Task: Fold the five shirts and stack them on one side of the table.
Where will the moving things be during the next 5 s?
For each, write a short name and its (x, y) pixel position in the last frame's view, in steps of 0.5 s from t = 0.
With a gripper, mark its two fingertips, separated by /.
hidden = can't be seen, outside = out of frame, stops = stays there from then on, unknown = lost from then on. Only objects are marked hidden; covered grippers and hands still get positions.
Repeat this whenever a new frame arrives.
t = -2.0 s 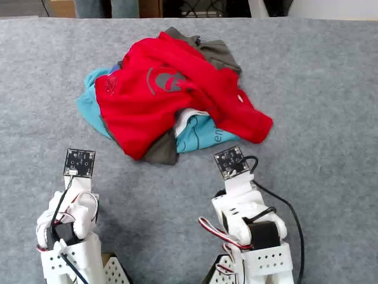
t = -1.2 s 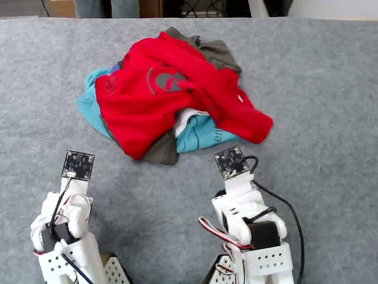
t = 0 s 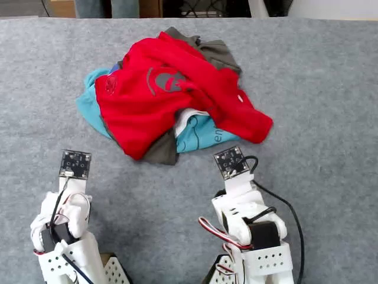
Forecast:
red shirt: (174, 95) (174, 95) (174, 95) (173, 94) (170, 96) (166, 106) (163, 112) (163, 112) (163, 112) (163, 111) (150, 116)
left gripper: (79, 202)/(87, 203) (88, 145)/(114, 144) (104, 119)/(129, 120) (111, 108)/(120, 108) (94, 108)/(100, 106) (35, 159)/(37, 148) (15, 181)/(18, 167) (53, 161)/(64, 155) (92, 141)/(109, 142) (100, 137)/(106, 138) (65, 136)/(72, 138)

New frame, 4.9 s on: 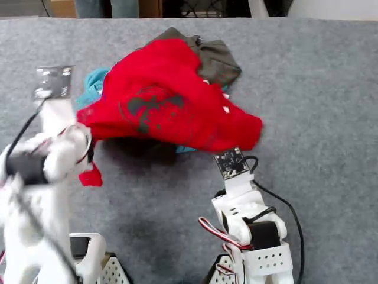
red shirt: (163, 107) (99, 154) (73, 214) (80, 213) stops
dark olive shirt: (165, 89) (165, 89) (165, 89) (165, 89) (165, 89) (165, 89) (166, 88) (134, 84) (9, 101) (14, 120) (14, 120)
royal blue shirt: hidden (149, 90) (149, 90) (149, 90) (149, 90) (149, 91) (148, 92) (122, 89) (47, 98) (44, 103) (44, 103)
left gripper: (80, 131)/(86, 133) (5, 157)/(14, 160) (34, 167)/(50, 167) (84, 163)/(123, 167) (79, 113)/(115, 109) (128, 99)/(158, 101) (142, 93)/(157, 96) (124, 77)/(130, 79) outside (0, 92)/(9, 73) (94, 95)/(135, 102)
right gripper: (228, 194)/(221, 195) (228, 194)/(221, 195) (228, 194)/(221, 195) (229, 191)/(221, 192) (232, 179)/(224, 180) (234, 179)/(227, 180) (235, 179)/(227, 180) (235, 182)/(227, 184) (235, 189)/(227, 190) stops

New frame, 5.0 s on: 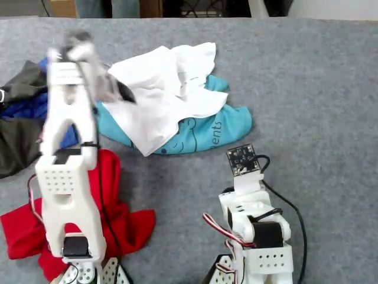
white shirt: (159, 92) (134, 84) (109, 76) (62, 90) (26, 108) (28, 109) (25, 104) (18, 92) (13, 80) stops
turquoise shirt: (164, 114) (150, 117) (137, 120) (92, 129) (53, 136) (53, 137) (43, 134) (21, 126) (9, 118) stops
left gripper: (94, 95)/(135, 102) (69, 74)/(96, 78) (44, 54)/(56, 55) outside outside outside (18, 136)/(41, 135) (8, 130)/(17, 127) outside outside outside
right gripper: (235, 189)/(227, 191) (235, 189)/(227, 191) (235, 189)/(227, 191) (235, 189)/(227, 191) (235, 189)/(227, 191) (235, 189)/(227, 191) (235, 189)/(227, 191) (236, 188)/(228, 190) (234, 183)/(227, 185) (212, 168)/(206, 172) (146, 158)/(138, 172)

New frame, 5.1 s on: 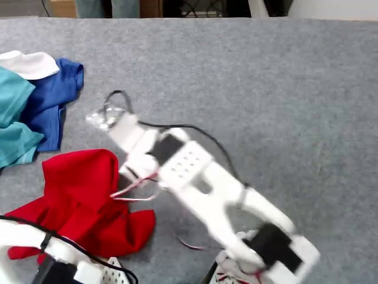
red shirt: (80, 213) (80, 213) (93, 208) (145, 177) (230, 172) (240, 174) (241, 174) (193, 163) (152, 158) (142, 159) (169, 163)
left gripper: outside (0, 218)/(8, 204) (2, 219)/(19, 207) (12, 211)/(39, 199) (51, 176)/(81, 176) (150, 177)/(171, 192) (182, 183)/(189, 189) (133, 153)/(138, 156) (80, 148)/(96, 153) (48, 163)/(76, 169) (40, 168)/(71, 175)
right gripper: (131, 156)/(122, 173) (100, 170)/(93, 186) (124, 161)/(121, 167) (215, 122)/(213, 127) (330, 154)/(328, 160) (341, 155)/(335, 173) (340, 154)/(334, 172) (319, 129)/(311, 149) (226, 112)/(221, 133) (168, 119)/(167, 137) (213, 139)/(213, 151)

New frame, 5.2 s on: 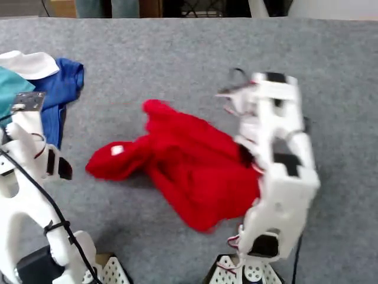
red shirt: (188, 166) (217, 180) (217, 180) (217, 180) (218, 175) (229, 167) (241, 164) (241, 164) (216, 170) (185, 178) (153, 187)
left gripper: (41, 168)/(71, 175) (77, 151)/(109, 156) (100, 154)/(119, 157) (123, 156)/(130, 159) (94, 149)/(105, 151) (102, 151)/(121, 153) (133, 149)/(158, 152) (184, 160)/(203, 170) (156, 171)/(170, 180) (109, 182)/(118, 187) (69, 193)/(76, 194)
right gripper: (243, 148)/(244, 157) (290, 174)/(286, 198) (256, 146)/(252, 167) (222, 118)/(217, 136) (228, 109)/(225, 114) (275, 89)/(269, 95) (316, 92)/(304, 103) (338, 107)/(323, 124) (315, 111)/(302, 130) (281, 113)/(270, 133) (252, 118)/(243, 139)

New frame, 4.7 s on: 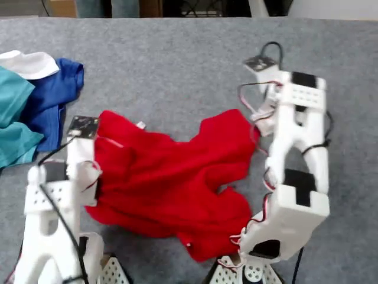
red shirt: (172, 182) (140, 191) (128, 195) (128, 195) (132, 195) (145, 194) (152, 196) stops
left gripper: (90, 187)/(97, 189) (54, 197)/(62, 197) (37, 201)/(53, 195) (33, 200)/(58, 191) (33, 200)/(58, 191) (33, 199)/(58, 189) (26, 190)/(50, 178) (21, 183)/(46, 170) (23, 183)/(48, 170) (25, 185)/(50, 173) (27, 187)/(53, 176)
right gripper: (267, 114)/(258, 134) (242, 121)/(234, 143) (216, 137)/(213, 161) (197, 157)/(198, 178) (207, 170)/(208, 181) (245, 181)/(246, 193) (261, 179)/(258, 202) (264, 154)/(255, 177) (255, 137)/(244, 156) (238, 127)/(229, 145) (221, 118)/(214, 135)

